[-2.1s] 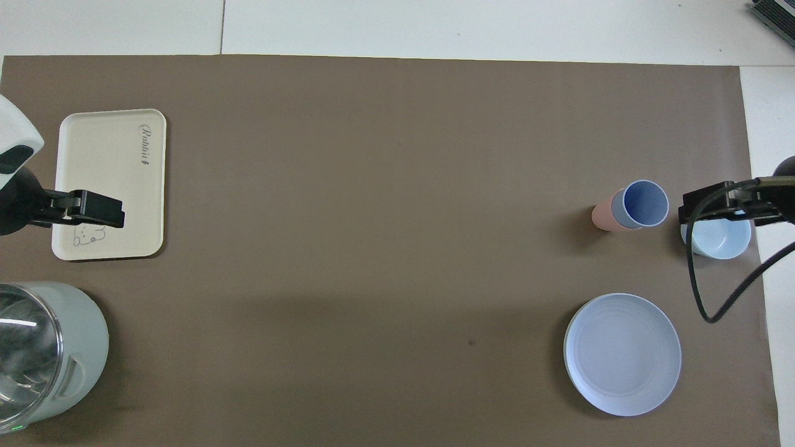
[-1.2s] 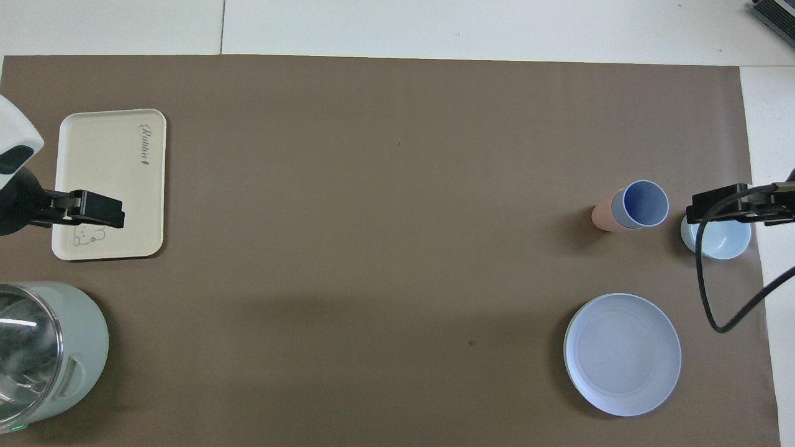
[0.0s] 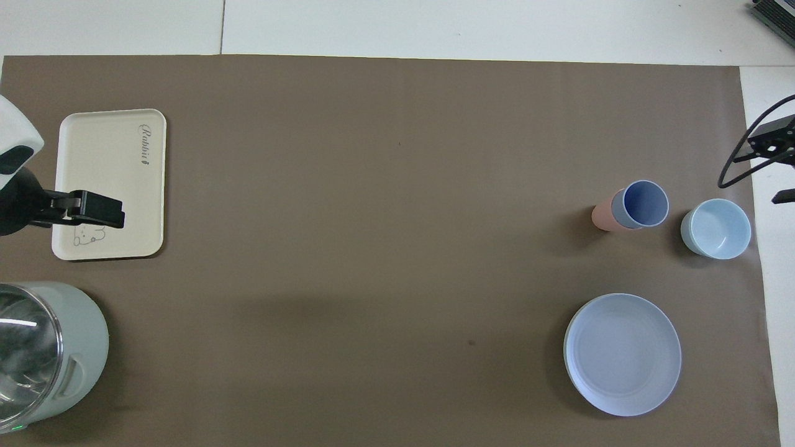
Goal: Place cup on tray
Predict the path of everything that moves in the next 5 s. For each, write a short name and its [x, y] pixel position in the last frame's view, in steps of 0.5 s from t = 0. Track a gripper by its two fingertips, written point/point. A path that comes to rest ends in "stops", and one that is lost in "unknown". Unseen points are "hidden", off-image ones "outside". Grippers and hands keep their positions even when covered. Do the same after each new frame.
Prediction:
blue cup: [635, 206] [635, 206] [635, 206] [635, 206] [633, 207] [630, 206] [629, 206] [626, 210] [625, 210] [602, 202] [540, 200]
pink cup: [620, 211] [620, 211] [620, 211] [620, 211] [618, 212] [616, 211] [614, 211] [610, 214] [606, 215] [586, 206] [533, 203]
robot's left gripper: [116, 219]/[47, 219] [116, 219]/[47, 219] [116, 219]/[47, 219] [116, 219]/[47, 219] [116, 219]/[47, 219] [116, 219]/[47, 219] [116, 219]/[47, 219] [115, 219]/[46, 220] [115, 219]/[46, 220] [131, 216]/[63, 218] [237, 195]/[175, 215]
robot's right gripper: [778, 195]/[740, 157] [718, 186]/[698, 146] [677, 189]/[663, 153] [647, 206]/[634, 172] [626, 219]/[617, 182] [626, 235]/[616, 198] [615, 227]/[610, 190] [605, 234]/[600, 201] [602, 235]/[597, 201] [585, 225]/[579, 189] [529, 228]/[521, 190]

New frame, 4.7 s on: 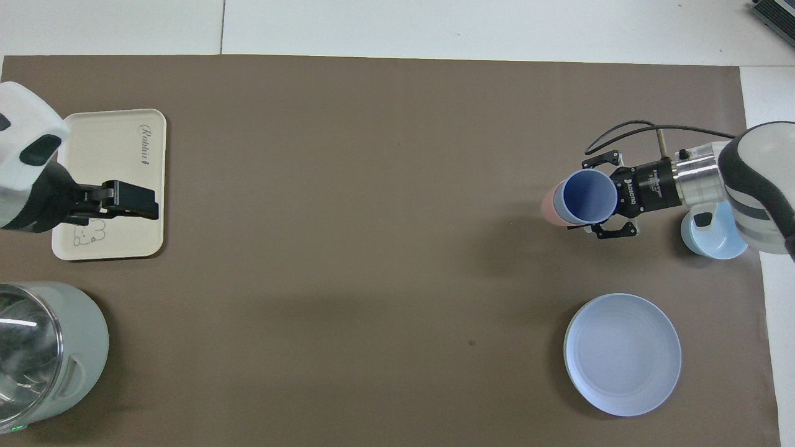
blue cup: [583, 199] [511, 201] [443, 202] [440, 199] [439, 194] [438, 193] [428, 185] [329, 167] [184, 182] [105, 194] [101, 193]
pink cup: [570, 202] [507, 203] [443, 205] [440, 203] [439, 198] [439, 196] [447, 194] [512, 170] [590, 177] [624, 181] [625, 182]
robot's left gripper: [152, 210]/[85, 216] [291, 192]/[233, 222] [389, 209]/[334, 247] [421, 200]/[371, 238] [436, 206]/[402, 232] [419, 208]/[416, 210] [411, 203]/[408, 206] [306, 179]/[303, 181] [150, 193]/[147, 194] [64, 194]/[62, 195] [75, 196]/[73, 196]
robot's right gripper: [566, 224]/[558, 187] [505, 235]/[496, 195] [452, 237]/[446, 196] [449, 232]/[445, 191] [448, 229]/[445, 188] [448, 226]/[445, 186] [450, 223]/[448, 182] [506, 196]/[509, 156] [593, 199]/[595, 163] [617, 204]/[617, 169] [615, 205]/[615, 171]

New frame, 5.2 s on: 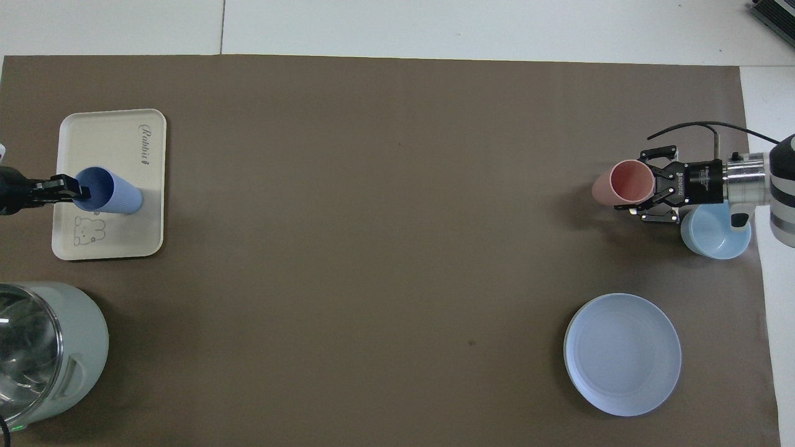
robot's left gripper: [81, 192]/[71, 195] [89, 175]/[39, 177] [149, 216]/[91, 209] [157, 219]/[90, 216] [135, 214]/[65, 212] [117, 213]/[48, 212] [118, 214]/[49, 214] [120, 217]/[51, 216] [113, 219]/[45, 218] [101, 218]/[32, 219] [101, 218]/[32, 219]
robot's right gripper: [614, 205]/[614, 171] [611, 207]/[611, 174] [613, 203]/[615, 170] [621, 207]/[624, 165] [649, 212]/[647, 168] [685, 199]/[665, 155] [659, 191]/[611, 168] [683, 197]/[624, 187] [717, 193]/[652, 187] [715, 206]/[650, 202] [715, 206]/[650, 207]

